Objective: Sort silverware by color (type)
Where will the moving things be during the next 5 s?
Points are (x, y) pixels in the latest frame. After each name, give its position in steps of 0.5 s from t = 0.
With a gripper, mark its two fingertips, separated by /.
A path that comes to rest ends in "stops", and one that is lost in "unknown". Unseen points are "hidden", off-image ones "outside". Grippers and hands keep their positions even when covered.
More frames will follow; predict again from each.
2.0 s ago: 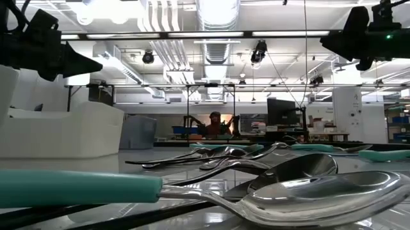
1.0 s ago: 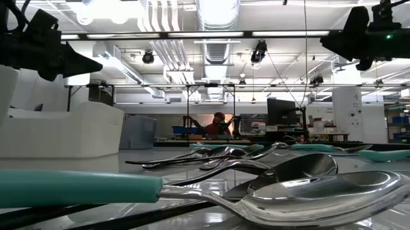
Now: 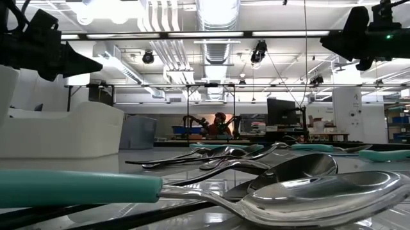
robot's right gripper: (313, 53)/(315, 55) (313, 53)/(315, 55) (313, 53)/(315, 55) (314, 47)/(316, 51) (317, 39)/(319, 44) (317, 39)/(318, 44) (312, 39)/(314, 43) (326, 81)/(331, 82) (321, 94)/(326, 94) (326, 117)/(331, 117) (320, 130)/(329, 129)

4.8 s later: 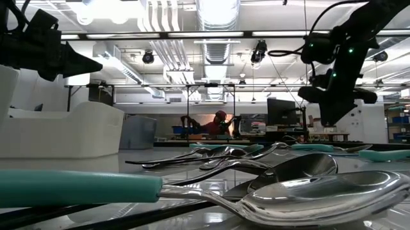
small silver spoon: hidden hidden hidden hidden hidden hidden (288, 111) (268, 104) (252, 104) (243, 103) (235, 96)
robot's left gripper: (101, 67)/(102, 66) (101, 67)/(102, 66) (101, 67)/(102, 66) (101, 67)/(102, 66) (101, 67)/(102, 66) (101, 67)/(102, 66) (101, 66)/(102, 64) (101, 65)/(102, 65) (102, 54)/(103, 52) (102, 48)/(102, 45) (101, 46)/(102, 42)
robot's right gripper: (324, 126)/(330, 126) (308, 127)/(317, 127) (327, 140)/(334, 138) (325, 149)/(333, 147) (328, 155)/(330, 155) (316, 137)/(316, 137) (287, 106)/(287, 106) (272, 108)/(272, 108) (248, 104)/(248, 104) (243, 104)/(244, 104) (234, 95)/(235, 96)

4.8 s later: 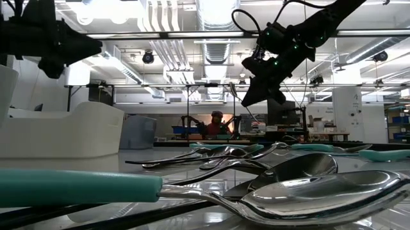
small silver spoon: (242, 102) (225, 86) (213, 64) (206, 54) (204, 52) (205, 51) (206, 49) (203, 50) (200, 53) (198, 55) (198, 56)
robot's left gripper: (101, 48)/(102, 44) (102, 45)/(103, 40) (112, 36)/(111, 29) (132, 17)/(131, 10) (167, 26)/(168, 22) (191, 37)/(195, 35) (197, 42)/(205, 40) (197, 42)/(205, 39) (192, 43)/(199, 41) (190, 44)/(195, 42) (193, 41)/(193, 41)
robot's right gripper: (243, 104)/(243, 104) (225, 85)/(225, 86) (210, 59)/(210, 60) (205, 52)/(205, 53) (207, 58)/(207, 58) (209, 59)/(209, 59) (207, 53)/(208, 53) (203, 57)/(203, 57) (200, 58)/(200, 58) (200, 61)/(200, 61) (200, 62)/(201, 62)

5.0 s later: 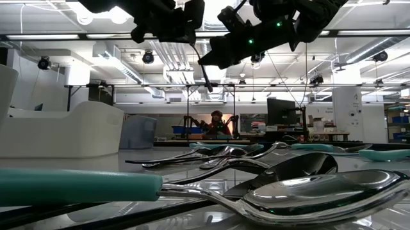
small silver spoon: (198, 56) (197, 57) (164, 86) (136, 97) (120, 104) hidden hidden hidden hidden hidden hidden
robot's left gripper: (193, 41)/(193, 41) (192, 43)/(192, 43) (165, 70)/(165, 70) (133, 88)/(133, 88) (125, 99)/(125, 100) (124, 103)/(128, 107) (155, 101)/(159, 104) (201, 73)/(204, 71) (203, 69)/(206, 67) stops
robot's right gripper: (200, 62)/(201, 62) (200, 66)/(203, 65) (226, 82)/(232, 77) (236, 93)/(241, 88) (259, 107)/(264, 102) (271, 110)/(275, 104) (289, 128)/(295, 125) (307, 136)/(312, 134) (311, 143)/(316, 141) (316, 151)/(321, 149) (314, 146)/(316, 146)

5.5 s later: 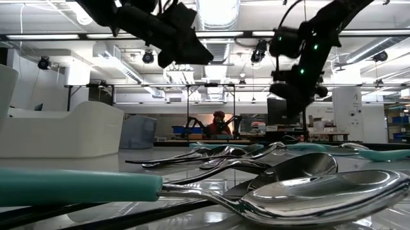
teal-handled spoon: (334, 148) (334, 148) (334, 148) (334, 148) (327, 138) (321, 129) (283, 104) (252, 80) (238, 73) (234, 72) (233, 72)
robot's left gripper: (210, 63)/(214, 60) (221, 80)/(224, 77) (222, 79)/(225, 77) (222, 79)/(226, 76) (222, 78)/(226, 76) (222, 78)/(226, 75) (234, 74)/(238, 70) (231, 74)/(236, 70) (229, 69)/(234, 65) (229, 65)/(234, 61) (231, 64)/(232, 63)
robot's right gripper: (290, 119)/(290, 119) (305, 127)/(305, 127) (311, 141)/(315, 139) (307, 146)/(312, 144) (307, 153)/(310, 152) (294, 128)/(297, 128) (261, 89)/(263, 91) (234, 57)/(236, 59) (222, 49)/(224, 50) (217, 47)/(218, 48) (217, 46)/(218, 47)

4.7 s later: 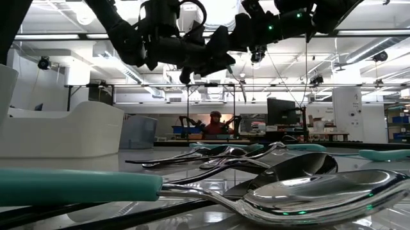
teal-handled spoon: (233, 72) (233, 72) (220, 71) (178, 74) (116, 80) (67, 86) hidden hidden hidden hidden hidden
robot's left gripper: (229, 66)/(234, 62) (231, 64)/(233, 63) (227, 65)/(228, 65) (190, 53)/(191, 52) (110, 78)/(110, 78) (86, 98)/(86, 96) (118, 78)/(117, 74) (196, 89)/(195, 89) (213, 128)/(212, 129) (215, 135)/(214, 136) (202, 141)/(201, 142)
robot's right gripper: (217, 46)/(218, 47) (217, 47)/(219, 47) (233, 42)/(238, 43) (251, 58)/(254, 60) (244, 83)/(248, 84) (248, 91)/(253, 92) (252, 99)/(257, 100) (266, 113)/(270, 113) stops

